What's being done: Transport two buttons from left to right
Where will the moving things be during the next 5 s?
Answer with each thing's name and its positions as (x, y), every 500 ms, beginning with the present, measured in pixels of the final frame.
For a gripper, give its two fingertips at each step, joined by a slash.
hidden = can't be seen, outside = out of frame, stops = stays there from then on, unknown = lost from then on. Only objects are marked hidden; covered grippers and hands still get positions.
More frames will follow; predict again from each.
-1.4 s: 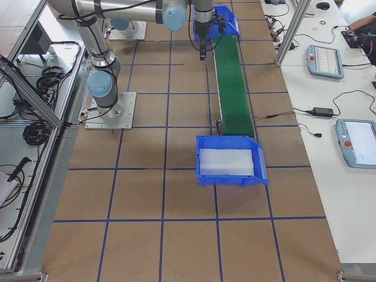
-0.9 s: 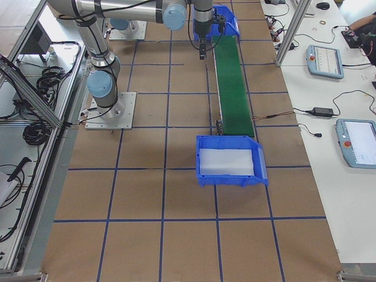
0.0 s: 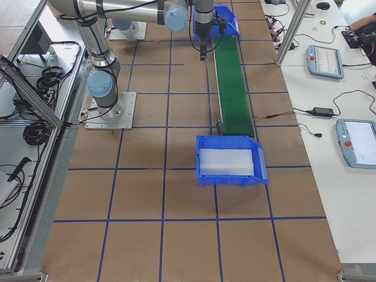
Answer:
robot's left gripper: outside (211, 3)/(212, 11) (210, 12)/(211, 19) (209, 18)/(209, 25) (208, 21)/(209, 28) (208, 24)/(208, 29) (211, 22)/(211, 25) (216, 11)/(216, 14) (220, 12)/(221, 15) (226, 24)/(227, 27) (230, 34)/(231, 36)

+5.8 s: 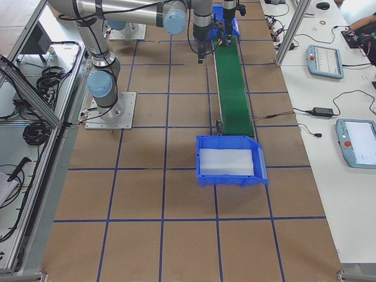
yellow-capped push button: (225, 42) (225, 44) (225, 45) (225, 47) (225, 48) (226, 49) (226, 51) (226, 53) (226, 54) (227, 56) (227, 58)
robot's left gripper: (227, 32)/(229, 37) (222, 17)/(224, 23) outside outside outside outside outside outside outside outside/(224, 6) (221, 11)/(223, 18)

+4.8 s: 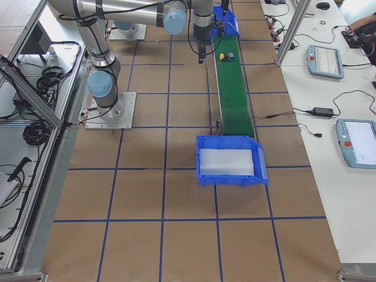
yellow-capped push button: (227, 57) (227, 59) (227, 60) (227, 62) (227, 63) (228, 65) (228, 67) (230, 70) (233, 72) (231, 89) (227, 121)
robot's left gripper: (222, 8)/(224, 14) (219, 15)/(220, 22) (217, 20)/(219, 27) (218, 23)/(219, 28) (219, 17)/(219, 20) (216, 5)/(216, 7) (217, 11)/(217, 14) (221, 26)/(222, 29) (225, 34)/(225, 37) (225, 36)/(226, 39) (224, 27)/(225, 34)
robot's right gripper: (200, 51)/(201, 63) (203, 50)/(204, 62) (217, 51)/(218, 62) (228, 49)/(228, 60) (227, 49)/(227, 60) (224, 54)/(225, 65) (224, 58)/(225, 69) (226, 66)/(227, 71) (231, 69)/(232, 73) (230, 81)/(232, 85) (224, 131)/(226, 137)

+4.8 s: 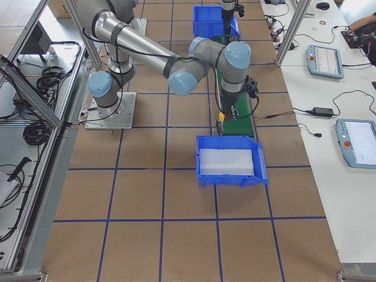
yellow-capped push button: (228, 116) (225, 132) (223, 148) (220, 164) stops
red-capped push button: (228, 41) (228, 42) (228, 43) (228, 44) hidden hidden hidden hidden hidden (230, 53) (230, 54)
robot's left gripper: (225, 32)/(227, 37) (214, 12)/(216, 20) outside/(199, 2) outside outside outside outside outside outside outside outside
robot's right gripper: (226, 113)/(228, 119) (222, 153)/(224, 160) (219, 162)/(220, 168) (218, 160)/(220, 170) (220, 147)/(225, 165) (220, 117)/(224, 133) (223, 77)/(225, 90) (220, 61)/(222, 72) stops

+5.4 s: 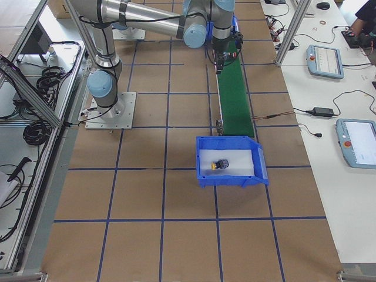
red-capped push button: (230, 55) (230, 57) (230, 59) (230, 60) (230, 61) (230, 63) (230, 64) (233, 63) (232, 91) (230, 132) (233, 145)
robot's right gripper: (217, 62)/(218, 73) (223, 54)/(225, 65) (226, 50)/(227, 61) (227, 52)/(227, 63) (227, 55)/(227, 65) (227, 57)/(226, 67) (226, 60)/(225, 64) (227, 54)/(227, 58) (226, 86)/(227, 91) (221, 139)/(223, 145) (224, 156)/(226, 163)

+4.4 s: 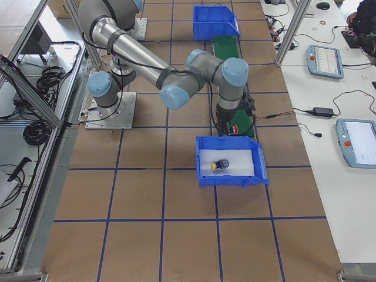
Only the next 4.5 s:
red-capped push button: (229, 130) (232, 143) (235, 156) (237, 160) stops
robot's right gripper: (221, 130)/(223, 137) (223, 155)/(225, 161) (228, 158)/(230, 164) (233, 159)/(235, 165) (234, 158)/(236, 165) (232, 152)/(238, 168) (228, 133)/(233, 150) (219, 87)/(220, 102) (216, 53)/(216, 65) (213, 46)/(212, 58)

